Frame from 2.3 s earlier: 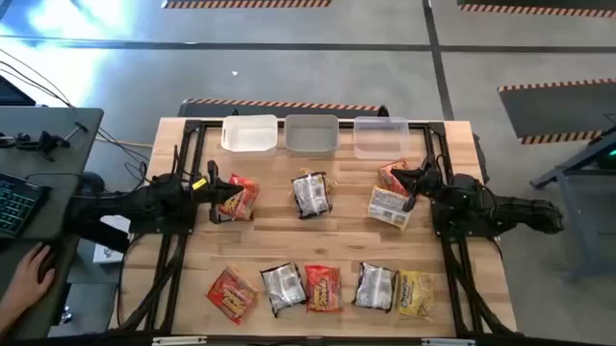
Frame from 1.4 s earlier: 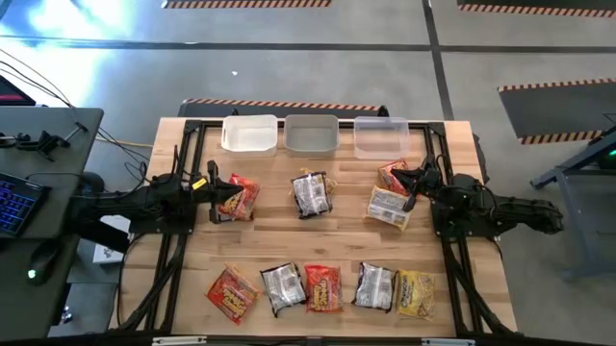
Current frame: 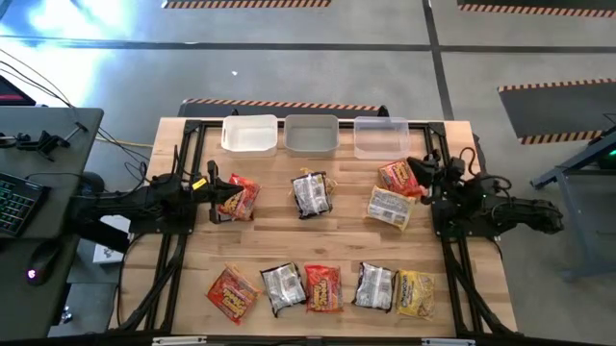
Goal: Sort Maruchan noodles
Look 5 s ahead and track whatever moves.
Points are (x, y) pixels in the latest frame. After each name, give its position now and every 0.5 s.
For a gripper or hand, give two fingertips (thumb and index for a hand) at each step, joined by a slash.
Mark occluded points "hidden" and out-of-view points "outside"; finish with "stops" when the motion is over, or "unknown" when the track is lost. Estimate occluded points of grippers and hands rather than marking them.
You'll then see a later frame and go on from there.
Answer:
yellow noodle packet: (390, 208) (390, 208) (390, 208) (391, 211) (392, 215) (379, 213) (372, 227) (362, 228) (350, 227) (346, 209) (346, 189)
robot's right gripper: (407, 159)/(407, 159) (373, 180)/(374, 180) (375, 193)/(385, 185) (373, 202)/(380, 192) (372, 210)/(375, 205) (363, 204)/(363, 204) (359, 210)/(359, 210) (355, 220)/(355, 220) (341, 213)/(341, 213) (346, 210)/(346, 210) (351, 158)/(351, 158)

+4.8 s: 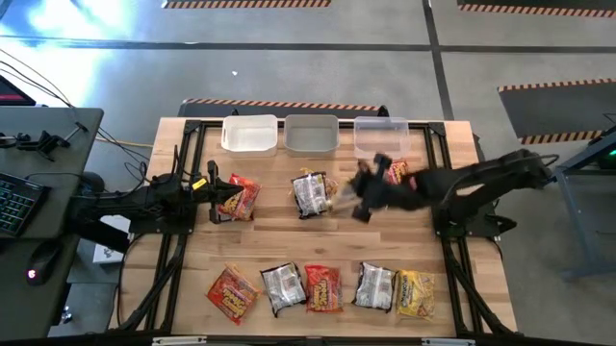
yellow noodle packet: (346, 195) (345, 183) (344, 169) (341, 149) (333, 138) (324, 128) (321, 129) (323, 138) (327, 143) stops
hand on the right: outside outside outside outside outside (371, 324)/(354, 309) (363, 324)/(350, 311) (359, 330)/(350, 318) (357, 337)/(350, 328) (355, 344)/(348, 337) (363, 344)/(358, 341)
robot's right gripper: (350, 179)/(350, 179) (345, 152)/(345, 152) (350, 162)/(350, 162) (347, 133)/(347, 133) (325, 122)/(325, 122) (323, 122)/(323, 122) (321, 123)/(321, 123) (321, 129)/(321, 129) (322, 136)/(322, 136) (320, 139)/(320, 139) (315, 132)/(315, 132)

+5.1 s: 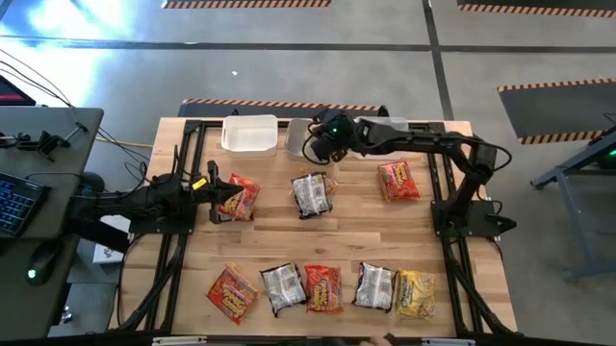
yellow noodle packet: (329, 143) (328, 170) (324, 197) (319, 204) (318, 207) (317, 210) (317, 210) (318, 211) (320, 215) (317, 214) (315, 203)
robot's left gripper: (244, 188)/(244, 189) (244, 188)/(244, 189) (244, 188)/(244, 189) (241, 186)/(241, 186) (251, 190)/(250, 191) (268, 192)/(266, 202) (296, 181)/(294, 196) (315, 182)/(313, 196) (318, 197)/(315, 207) (316, 202)/(316, 202) (315, 190)/(315, 190)
robot's right gripper: (314, 131)/(314, 131) (329, 161)/(329, 161) (326, 191)/(326, 191) (320, 198)/(320, 198) (316, 196)/(316, 196) (318, 201)/(318, 201) (318, 203)/(318, 203) (319, 208)/(319, 208) (319, 209)/(319, 209) (319, 208)/(319, 208) (316, 190)/(316, 185)

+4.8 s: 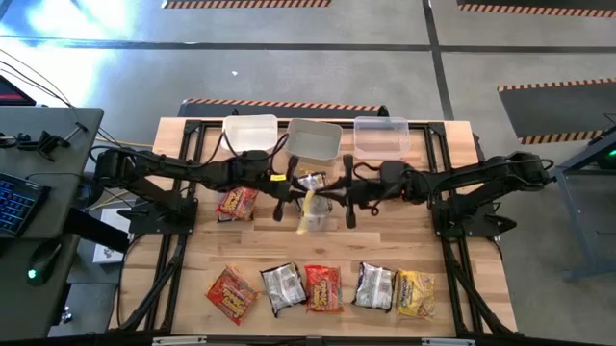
yellow noodle packet: (314, 209) (318, 195) (321, 180) (346, 192) (346, 191) stops
robot's left gripper: (316, 196)/(316, 196) (313, 184)/(313, 184) (310, 179)/(310, 179) (301, 187)/(301, 187) (307, 186)/(308, 190) (321, 186)/(322, 194) (323, 173)/(327, 185) (334, 174)/(337, 186) (336, 180)/(336, 186) (338, 179)/(338, 179) (341, 182)/(341, 182)
robot's right gripper: (316, 191)/(316, 191) (321, 199)/(322, 189) (327, 188)/(335, 178) (339, 185)/(348, 174) (347, 196)/(350, 190) (336, 192)/(336, 191) (338, 192)/(338, 192) (343, 194)/(343, 194) (345, 194)/(345, 194) (363, 191)/(363, 191) (365, 195)/(367, 190)

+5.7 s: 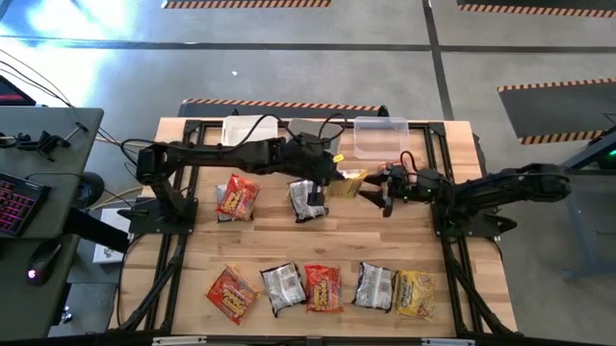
yellow noodle packet: (346, 184) (343, 192) (344, 201) (346, 204) (342, 203) (338, 203) (336, 206) (336, 206) (339, 206) stops
robot's left gripper: (344, 178)/(344, 178) (344, 175)/(344, 175) (338, 170)/(338, 170) (316, 184)/(316, 186) (316, 184)/(316, 188) (315, 182)/(315, 186) (316, 186)/(317, 193) (328, 184)/(330, 193) (332, 187)/(333, 196) (333, 195)/(333, 196) (338, 195)/(338, 195)
robot's right gripper: (357, 191)/(358, 179) (342, 192)/(342, 180) (342, 184)/(342, 183) (350, 197)/(351, 194) (352, 200)/(359, 194) (349, 195)/(349, 195) (339, 197)/(339, 197) (346, 202)/(348, 198) (353, 202)/(354, 200) (351, 202)/(359, 192) (351, 205)/(356, 197)

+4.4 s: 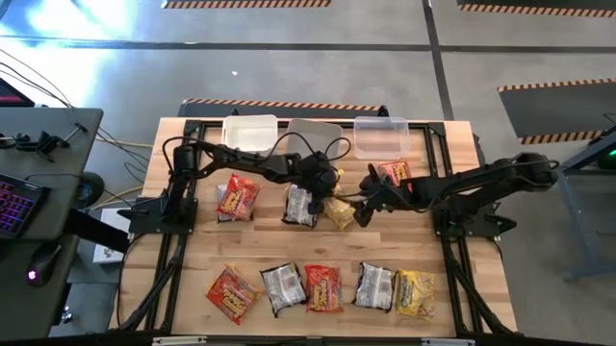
yellow noodle packet: (339, 207) (340, 209) (340, 206) (341, 206) (343, 200) (346, 192) (348, 185) (380, 145) (398, 127) stops
robot's left gripper: (333, 195)/(333, 195) (338, 196)/(338, 196) (341, 196)/(341, 196) (343, 195)/(343, 195) (344, 195)/(344, 195) (340, 186)/(340, 186) (308, 175)/(308, 176) (289, 181)/(289, 181) stops
robot's right gripper: (351, 203)/(358, 194) (353, 204)/(360, 195) (353, 204)/(356, 195) (350, 206)/(353, 196) (339, 210)/(340, 200) (336, 209)/(336, 206) (338, 191)/(338, 188) (373, 149)/(377, 147) (396, 131)/(401, 129) stops

